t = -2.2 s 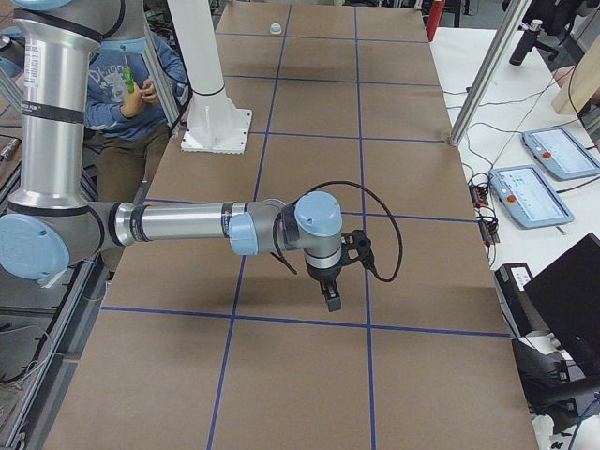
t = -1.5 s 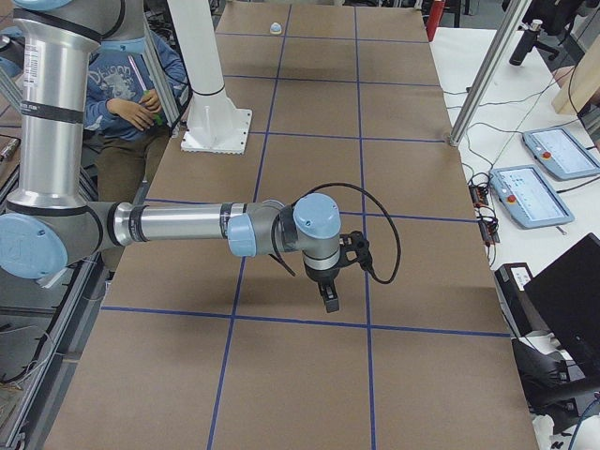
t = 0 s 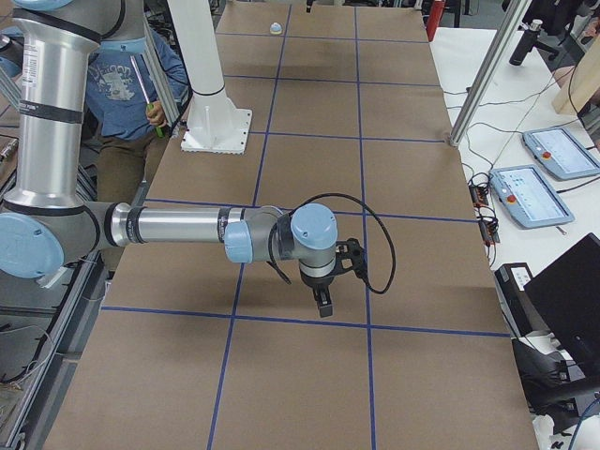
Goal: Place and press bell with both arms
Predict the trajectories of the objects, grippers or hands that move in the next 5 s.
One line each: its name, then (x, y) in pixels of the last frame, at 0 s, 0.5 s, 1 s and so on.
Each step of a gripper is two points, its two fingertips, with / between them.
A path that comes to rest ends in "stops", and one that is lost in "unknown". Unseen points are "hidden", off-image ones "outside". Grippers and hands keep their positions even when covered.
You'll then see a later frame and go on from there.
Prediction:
robot's left gripper: (305, 10)/(303, 16) (287, 16)/(285, 23) (280, 20)/(278, 27) (276, 26)/(273, 33) (274, 27)/(270, 34) (275, 25)/(271, 33) (277, 26)/(273, 34) (276, 27)/(273, 35) (275, 28)/(271, 36) (273, 29)/(270, 35) (270, 27)/(267, 32)

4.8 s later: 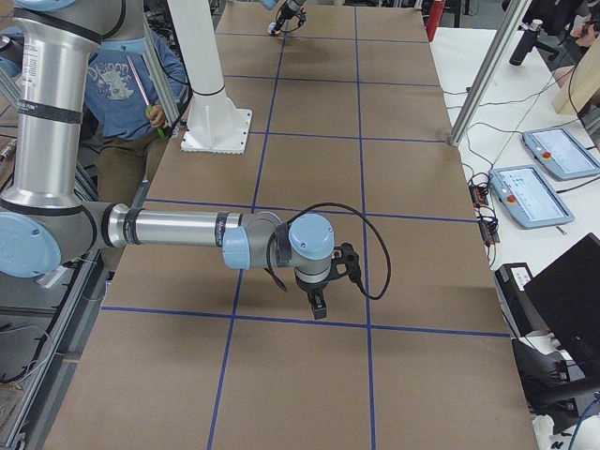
small blue and white bell: (274, 29) (273, 25) (292, 35) (310, 56) (327, 79) (331, 104) (329, 128) (329, 130) stops
robot's left gripper: (272, 29)/(269, 35) (272, 25)/(268, 31) (290, 35)/(288, 41) (317, 53)/(315, 61) (330, 86)/(331, 96) (330, 114)/(332, 124) (325, 126)/(329, 137) (324, 128)/(327, 139) (324, 130)/(327, 140) (325, 129)/(329, 139) (328, 126)/(332, 138)
robot's right gripper: (309, 278)/(317, 310) (309, 278)/(318, 309) (309, 275)/(320, 306) (309, 274)/(320, 304) (309, 273)/(320, 304) (308, 274)/(319, 304) (308, 274)/(319, 305) (308, 275)/(318, 306) (309, 275)/(320, 305) (313, 270)/(325, 300) (320, 262)/(331, 291)

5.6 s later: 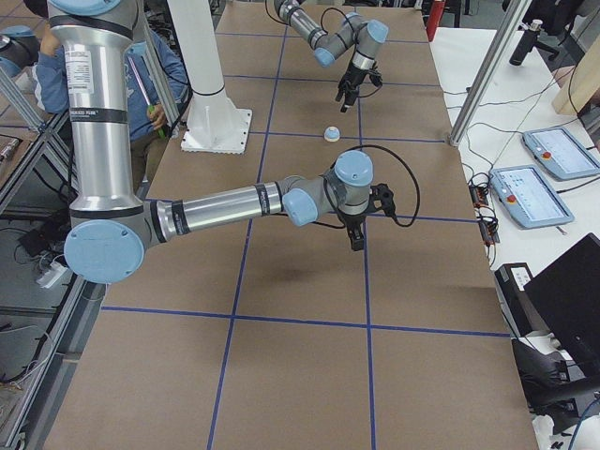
robot's left gripper: (335, 104)/(340, 114) (330, 62)/(332, 68) (327, 37)/(326, 42) (324, 30)/(323, 36) (323, 29)/(322, 35) (323, 29)/(322, 35) (323, 29)/(322, 35) (323, 29)/(322, 35) (324, 28)/(323, 34) (327, 20)/(324, 26) (326, 4)/(322, 10)
robot's right gripper: (346, 221)/(354, 247) (350, 167)/(355, 188) (331, 140)/(331, 149) (328, 128)/(328, 128) (332, 125)/(332, 125) (332, 128)/(332, 128) (331, 130)/(331, 130) (332, 126)/(332, 126) (331, 137)/(331, 137) (330, 164)/(331, 176) (325, 211)/(330, 236)

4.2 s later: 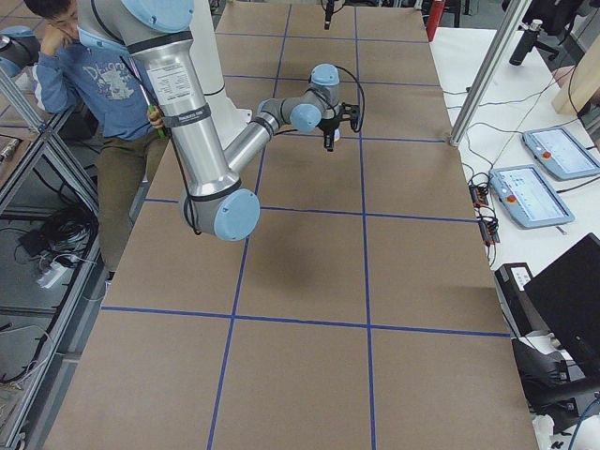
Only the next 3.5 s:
robot's left gripper: (325, 26)/(324, 32) (327, 14)/(324, 20) outside/(321, 7) outside/(321, 2) outside/(321, 1) outside/(320, 0) outside outside
robot's right gripper: (330, 148)/(330, 150) (331, 180)/(333, 198) (317, 233)/(323, 261) (306, 260)/(311, 291) (305, 266)/(308, 297) stops

